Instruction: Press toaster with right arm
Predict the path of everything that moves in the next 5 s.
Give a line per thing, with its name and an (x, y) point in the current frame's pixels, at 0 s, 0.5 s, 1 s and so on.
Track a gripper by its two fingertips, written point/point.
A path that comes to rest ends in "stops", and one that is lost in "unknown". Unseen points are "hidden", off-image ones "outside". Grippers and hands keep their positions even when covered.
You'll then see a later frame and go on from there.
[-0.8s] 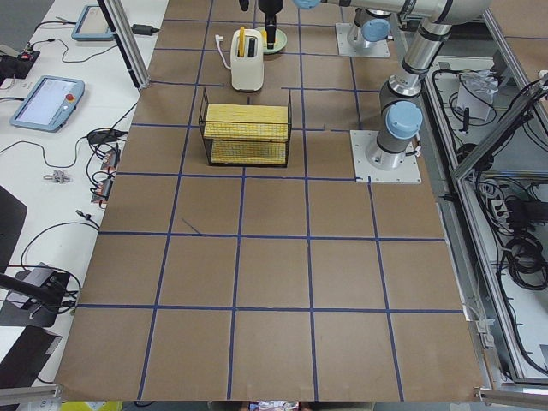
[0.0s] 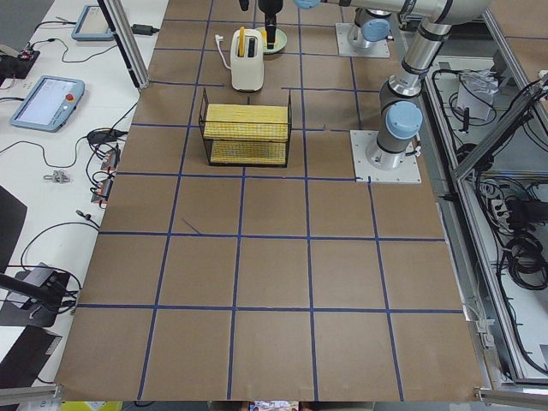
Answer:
left gripper: outside outside outside (248, 15)/(250, 15) (245, 24)/(247, 24) (244, 31)/(246, 31) (243, 36)/(246, 36) (243, 32)/(246, 32) (243, 21)/(246, 21) outside outside

